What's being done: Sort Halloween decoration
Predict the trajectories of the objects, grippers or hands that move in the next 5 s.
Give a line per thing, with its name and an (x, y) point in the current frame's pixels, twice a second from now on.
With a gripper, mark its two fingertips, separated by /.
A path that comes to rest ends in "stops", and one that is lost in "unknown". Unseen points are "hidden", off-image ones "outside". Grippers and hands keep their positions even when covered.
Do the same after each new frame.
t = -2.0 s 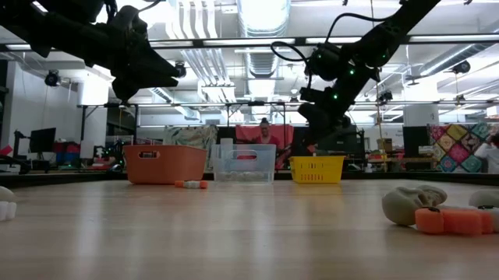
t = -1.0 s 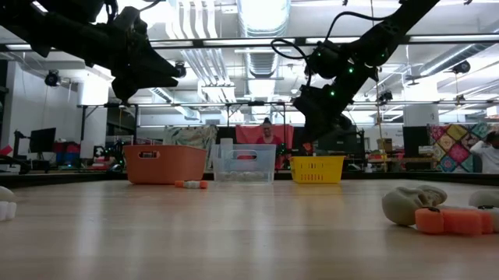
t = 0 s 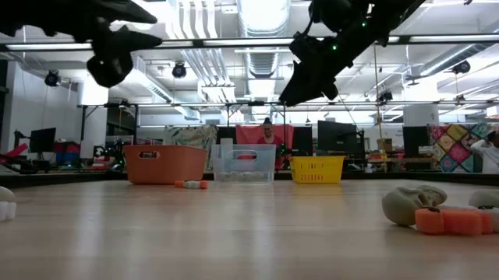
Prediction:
robot's left gripper: (159, 40)/(156, 24) outside outside outside outside outside outside (67, 44)/(66, 43) outside outside outside
robot's right gripper: (281, 101)/(286, 105) (274, 98)/(278, 102) (274, 96)/(277, 100) (273, 96)/(276, 100) (273, 95)/(277, 100) (273, 95)/(276, 99) (273, 96)/(276, 100) (260, 76)/(263, 81) (207, 1)/(207, 9) outside outside

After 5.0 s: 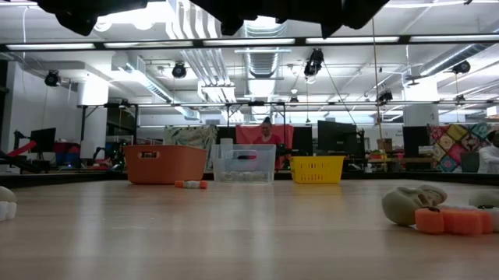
small beige plastic skull: hidden hidden hidden hidden hidden hidden hidden (160, 16) (169, 48) (218, 100) (249, 133)
robot's left gripper: outside outside outside outside (160, 6)/(160, 6) (160, 10)/(160, 10) (161, 8)/(160, 7) (161, 11)/(161, 6) (155, 39)/(157, 32) (152, 47)/(154, 39) (152, 43)/(154, 35)
robot's right gripper: outside outside outside outside outside/(149, 0) outside/(150, 0) outside (150, 1)/(152, 7) (163, 42)/(165, 46) (203, 102)/(205, 104) (246, 131)/(249, 133)

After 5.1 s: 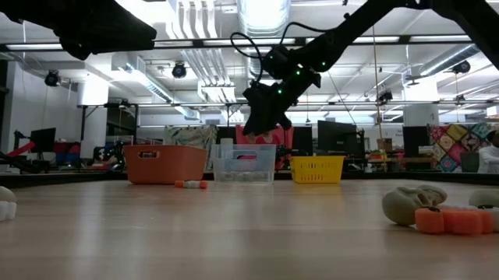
small beige plastic skull: (250, 137) (249, 159) (248, 177) stops
small white ghost decoration: hidden hidden hidden hidden hidden hidden hidden hidden hidden (450, 170) (289, 64)
robot's left gripper: (152, 43)/(154, 35) (152, 44)/(154, 35) (153, 42)/(154, 35) (158, 47)/(161, 42) (160, 46)/(162, 46) (160, 47)/(162, 47) (160, 47)/(162, 47) (160, 47)/(162, 46) (160, 47)/(162, 46) (164, 36)/(161, 30) (173, 14)/(164, 0)
robot's right gripper: (244, 133)/(249, 135) (240, 116)/(247, 122) (244, 94)/(248, 101) (306, 112)/(309, 121) (456, 107)/(456, 110) outside outside outside outside/(497, 202) (455, 178)/(455, 178) (274, 57)/(274, 57)

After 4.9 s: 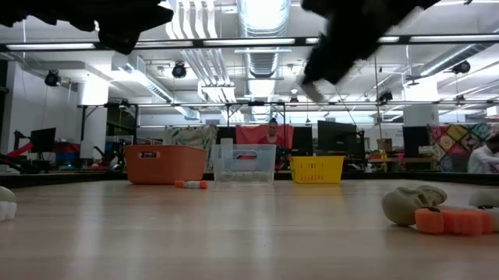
small white ghost decoration: (312, 91) (244, 9) hidden hidden hidden hidden (161, 118) hidden hidden hidden hidden
robot's left gripper: (169, 15)/(159, 1) (188, 5)/outside outside outside outside (195, 34)/(195, 34) (161, 117)/(161, 117) (165, 132)/(165, 132) (164, 143)/(168, 144) (180, 100)/(184, 98) (177, 48)/(177, 41)
robot's right gripper: (305, 88)/(305, 88) outside outside outside outside (208, 1)/(204, 13) (239, 65)/(244, 68) (238, 72)/(243, 75) (244, 80)/(249, 83) (241, 88)/(247, 94) (238, 118)/(244, 125)

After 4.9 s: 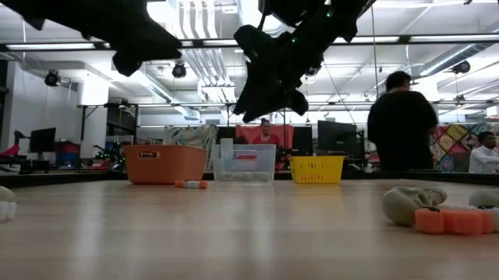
small beige plastic skull: (489, 202) (489, 202) (489, 202) (489, 202) (489, 202) (489, 202) (489, 202) (489, 202) (490, 201) (424, 138) (366, 127)
robot's left gripper: (180, 55)/(181, 48) (177, 42)/(177, 35) (186, 32)/(185, 25) (189, 36)/(189, 30) stops
robot's right gripper: (238, 114)/(244, 120) (283, 110)/(288, 124) (451, 114)/(451, 125) outside outside outside outside outside outside (475, 153)/(469, 153) (293, 123)/(293, 123)

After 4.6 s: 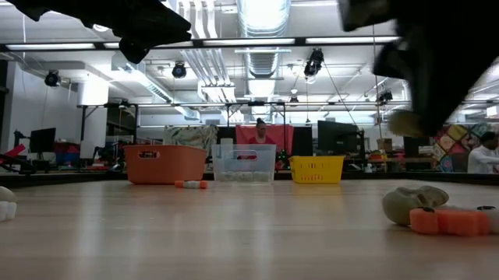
small beige plastic skull: (410, 124) (354, 127) (299, 130) (254, 141) (253, 176) stops
robot's left gripper: (189, 36)/(188, 28) (189, 35)/(188, 28) (189, 34)/(189, 27) (190, 33)/(189, 26) (190, 34)/(190, 27) (186, 45)/(187, 37) (186, 47)/(186, 39) (182, 61)/(182, 56) (183, 121)/(182, 123) (192, 164)/(190, 169) (193, 183)/(192, 189)
robot's right gripper: (429, 137)/(426, 137) (265, 117)/(265, 117) (235, 107)/(236, 108) (250, 134)/(252, 134) (247, 133)/(253, 135) (236, 109)/(242, 112) (219, 111)/(224, 114) (214, 138)/(219, 140) (224, 140)/(228, 141) (228, 130)/(231, 132) (228, 130)/(231, 132)

